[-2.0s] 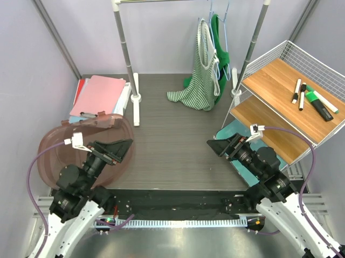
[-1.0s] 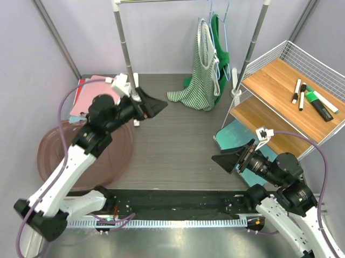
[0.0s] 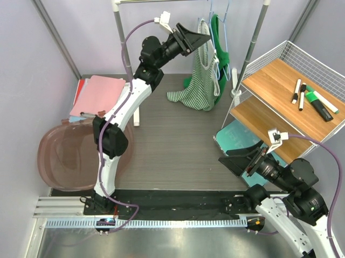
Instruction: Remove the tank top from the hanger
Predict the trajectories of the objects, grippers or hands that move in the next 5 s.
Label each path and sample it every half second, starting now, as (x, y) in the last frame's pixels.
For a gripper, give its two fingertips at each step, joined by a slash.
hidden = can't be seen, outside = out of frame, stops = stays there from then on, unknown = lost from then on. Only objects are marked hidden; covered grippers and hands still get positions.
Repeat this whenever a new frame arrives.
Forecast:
green and white striped tank top: (200, 80) (200, 80) (200, 80) (200, 79) (196, 73) (189, 65) (178, 94) (151, 126) (154, 142) (154, 146) (155, 146)
light blue wire hanger: (211, 41) (211, 41) (211, 41) (211, 40) (208, 36) (200, 37) (170, 66) (137, 103) (154, 121) (158, 132) (157, 135)
solid green tank top: (208, 74) (208, 74) (208, 74) (209, 74) (213, 70) (215, 68) (208, 74) stops
robot's left gripper: (205, 39)/(209, 36) (210, 38)/(214, 35) (212, 40)/(216, 37) (215, 37)/(216, 36) (214, 35)/(215, 35) (204, 35)/(204, 34) (170, 73)/(170, 73) (144, 109)/(144, 109) (161, 127)/(161, 127) (159, 135)/(160, 135) (158, 138)/(158, 138)
robot's right gripper: (220, 157)/(226, 151) (221, 157)/(228, 151) (223, 157)/(230, 151) (225, 158)/(231, 152) (226, 159)/(231, 152) (221, 157)/(229, 150) (214, 155)/(223, 147) (205, 149)/(212, 141) (185, 144)/(192, 139) (165, 138)/(174, 135) (157, 127)/(163, 127)

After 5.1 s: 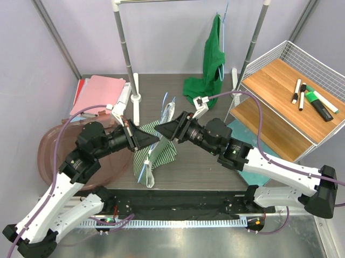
green and white striped tank top: (155, 146) (155, 144) (158, 143) (164, 149) (163, 150) (163, 150) (165, 152) (166, 154) (169, 157) (181, 145) (179, 150)
light blue wire hanger: (157, 135) (158, 131) (168, 136) (172, 145) (166, 149) (165, 149) (169, 146) (173, 140) (175, 124) (188, 118) (186, 133)
robot's left gripper: (158, 138)/(158, 138) (152, 141)/(156, 142) (142, 151)/(145, 157) (155, 157)/(156, 169) (168, 169)/(164, 184) (168, 174)/(165, 184) (166, 177)/(163, 186) (161, 181)/(161, 181) (159, 180)/(159, 181) (159, 179)/(159, 179) (168, 153)/(168, 153)
robot's right gripper: (156, 127)/(162, 127) (157, 122)/(157, 122) (165, 126)/(165, 126) (173, 137)/(173, 137) (163, 140)/(163, 140) (163, 140)/(163, 140) (167, 139)/(167, 139) (171, 131)/(171, 131) (172, 120)/(172, 120) (192, 107)/(192, 107) (188, 119)/(188, 119)

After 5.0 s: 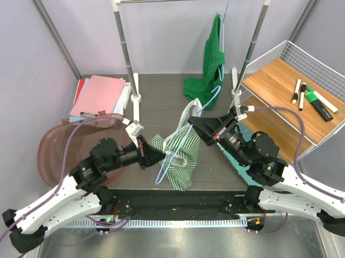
green and white striped tank top: (180, 150) (175, 148) (172, 151) (172, 155) (172, 156) (165, 148) (153, 133) (135, 118) (110, 117) (96, 132) (92, 150)
light blue wire hanger: (186, 133) (189, 142) (191, 149) (191, 153) (196, 155) (198, 156) (199, 157) (197, 158) (193, 158) (192, 160) (192, 161)
robot's left gripper: (167, 154)/(167, 154) (167, 114)/(167, 114) (167, 122)/(167, 122) (164, 139)/(178, 141) (162, 152)/(181, 156) (172, 156)/(174, 156) (165, 134)/(165, 134) (118, 90)/(119, 90) (79, 86)/(80, 86) (66, 102)/(66, 102) (70, 125)/(71, 124)
robot's right gripper: (189, 118)/(189, 118) (189, 127)/(189, 128) (191, 136)/(190, 137) (188, 148)/(188, 148) (193, 152)/(193, 152) (194, 155)/(194, 155) (200, 155)/(199, 155) (193, 155)/(193, 155) (189, 155)/(189, 155) stops

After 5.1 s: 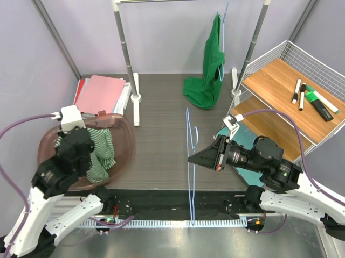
green and white striped tank top: (92, 152) (99, 157) stops
light blue wire hanger: (192, 161) (194, 162) (192, 159) (193, 149) (195, 145) (195, 145) (196, 146) (185, 143) (159, 139) (154, 112) (154, 72)
robot's left gripper: (77, 129)/(82, 128) (81, 142)/(104, 133) (146, 140)/(154, 148) (163, 158)/(168, 169) (163, 159)/(177, 169) (169, 168)/(176, 174) (172, 171)/(173, 172) (161, 167)/(161, 167) (136, 162)/(136, 162) (139, 136)/(140, 137) (140, 83)/(140, 83)
robot's right gripper: (188, 158)/(188, 158) (190, 159)/(190, 159) (188, 155)/(188, 155) (189, 141)/(189, 141) (194, 136)/(194, 136) (195, 136)/(195, 136) (197, 137)/(197, 137) (196, 134)/(202, 145) (198, 142)/(206, 149) (200, 149)/(209, 153) (199, 151)/(207, 155)

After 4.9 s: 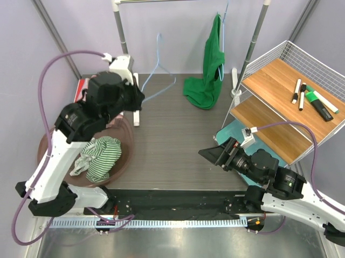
light blue wire hanger: (156, 80) (145, 36) (142, 31) (139, 37) (135, 30) (134, 38) (132, 34) (128, 38) (135, 38) stops
robot's left gripper: (142, 95)/(143, 95) (130, 53)/(130, 53) (126, 42)/(126, 42) (126, 61)/(127, 60) (124, 76)/(132, 72) (114, 86)/(126, 82) (105, 123)/(118, 120) (111, 141)/(122, 139) (116, 143)/(126, 142) (118, 144)/(128, 143) (118, 145)/(129, 144)
robot's right gripper: (199, 151)/(208, 156) (194, 151)/(203, 154) (194, 151)/(202, 154) (188, 153)/(199, 154) (182, 158)/(196, 153) (159, 153)/(177, 143) (154, 120)/(174, 110) (178, 78)/(198, 72) (202, 42)/(224, 40) (212, 35)/(234, 34) (215, 34)/(236, 33)

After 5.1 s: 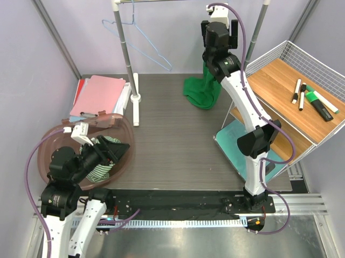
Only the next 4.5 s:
solid green tank top: (208, 74) (207, 74) (207, 74) (205, 73) (205, 70) (207, 76) (194, 99) (191, 116) (192, 121) (192, 122)
light blue wire hanger: (222, 40) (222, 40) (221, 40) (218, 38) (219, 36) (221, 42) (201, 79) (199, 103) (200, 111) (199, 113)
robot's left gripper: (118, 145)/(129, 144) (118, 145)/(129, 144) (120, 147)/(130, 146) (121, 147)/(131, 146) (121, 147)/(131, 146) (123, 147)/(133, 146) (135, 143)/(142, 143) (172, 153)/(178, 160) (193, 143)/(203, 156) (196, 136)/(206, 147)
robot's right gripper: (215, 34)/(234, 33) (218, 35)/(231, 35) (220, 35)/(225, 35) (220, 36)/(220, 36) (220, 32)/(221, 32) (221, 38)/(222, 38) (199, 76)/(199, 76) (195, 102)/(195, 102) (200, 110)/(201, 110) (199, 112)/(199, 112)

